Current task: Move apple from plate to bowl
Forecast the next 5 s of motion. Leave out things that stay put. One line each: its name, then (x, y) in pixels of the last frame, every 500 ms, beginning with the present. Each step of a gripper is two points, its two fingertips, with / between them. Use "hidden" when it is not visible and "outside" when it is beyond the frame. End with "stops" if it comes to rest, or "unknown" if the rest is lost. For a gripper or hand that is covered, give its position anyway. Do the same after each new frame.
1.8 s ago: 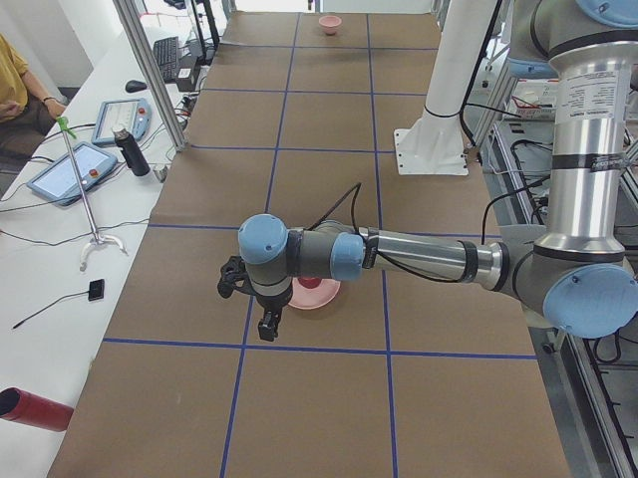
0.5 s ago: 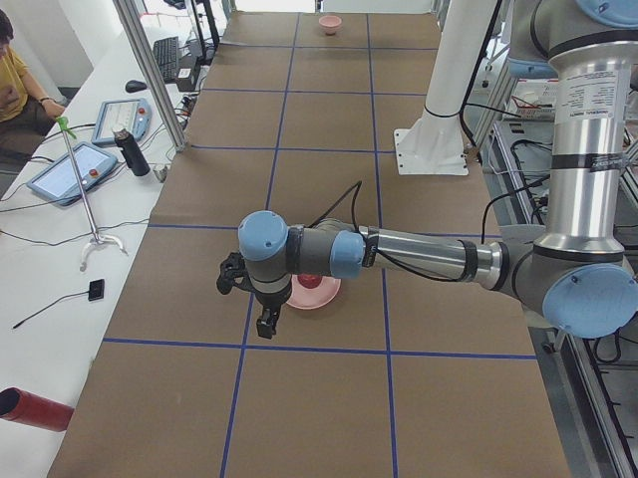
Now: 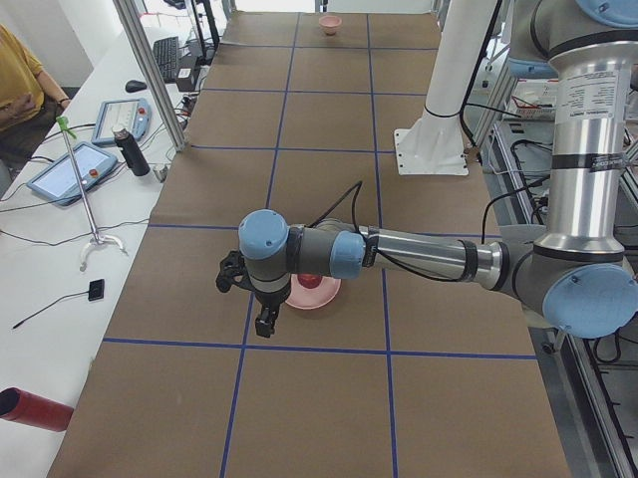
small pink bowl: (330, 25) (330, 25) (330, 25) (327, 24) (322, 23) (310, 26) (293, 32) (294, 62) (296, 94) (297, 120) (298, 128)
robot's right gripper: (326, 19)/(323, 13) (331, 22)/(330, 15) (333, 26)/(331, 18) (332, 28)/(331, 24) (322, 23)/(322, 23) (306, 20)/(306, 20) (294, 36)/(294, 36) (293, 66)/(294, 66) (302, 104)/(303, 103) (305, 132)/(305, 132) (308, 139)/(309, 139)

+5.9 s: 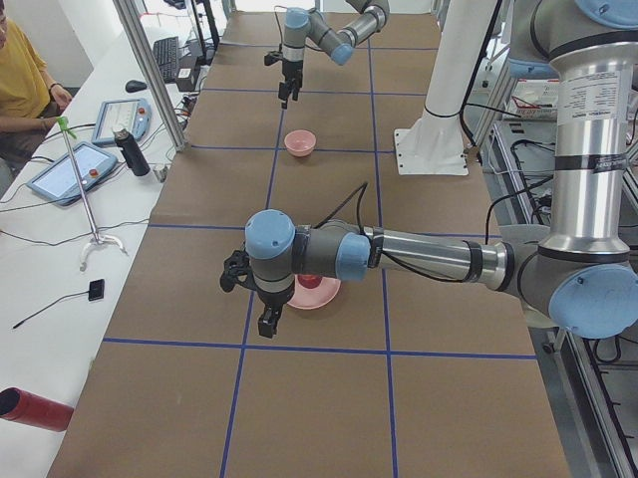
red apple: (310, 275) (310, 275) (310, 275) (310, 275) (310, 275) (310, 275) (310, 275) (310, 275) (310, 275) (302, 245) (292, 207)
robot's left gripper: (273, 331)/(286, 298) (261, 321)/(275, 288) (254, 311)/(272, 280) (256, 303)/(274, 274) (275, 298)/(289, 270) (291, 286)/(304, 260) (301, 282)/(312, 258) (302, 289)/(314, 266) (304, 289)/(315, 267) (303, 270)/(312, 250) (289, 227)/(295, 208)
robot's right gripper: (286, 116)/(296, 109) (275, 82)/(281, 74) (275, 45)/(277, 39) (297, 22)/(294, 14) (312, 20)/(307, 10) stops

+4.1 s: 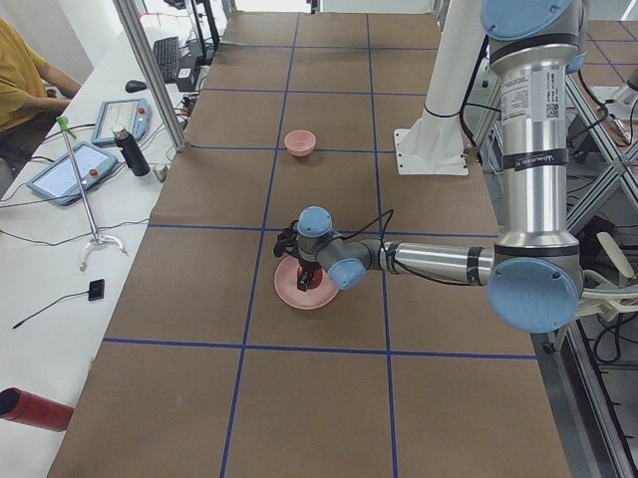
red apple: (310, 275) (300, 236) (290, 197) (288, 169) (295, 149) (301, 130) (301, 131) (300, 138) stops
robot's left gripper: (305, 286)/(314, 267) (300, 262)/(309, 242) (285, 214)/(291, 195) (293, 167)/(296, 150) (304, 146)/(304, 132) (303, 137)/(303, 124) (302, 145)/(301, 132) (301, 148)/(301, 135) (300, 150)/(301, 135) (299, 147)/(300, 131) (284, 158)/(289, 141)

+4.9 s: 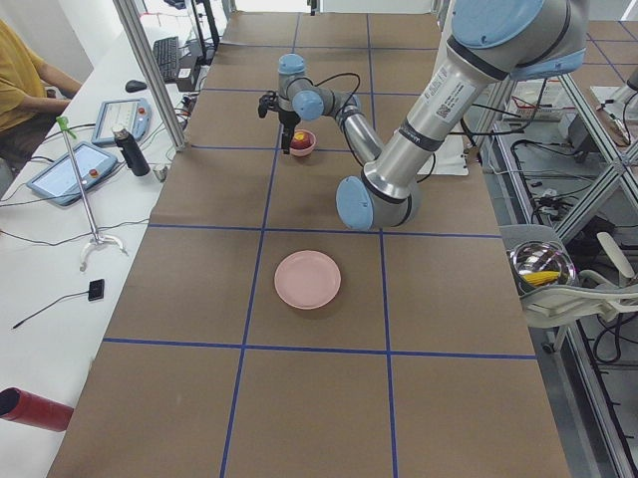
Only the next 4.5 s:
robot's left gripper: (286, 155)/(291, 139) (258, 188)/(269, 169) (238, 241)/(255, 219) (244, 310)/(264, 282) (250, 343)/(266, 310) (259, 341)/(272, 306) (264, 340)/(276, 304) (269, 343)/(280, 308) (269, 343)/(281, 307) (274, 341)/(286, 306)

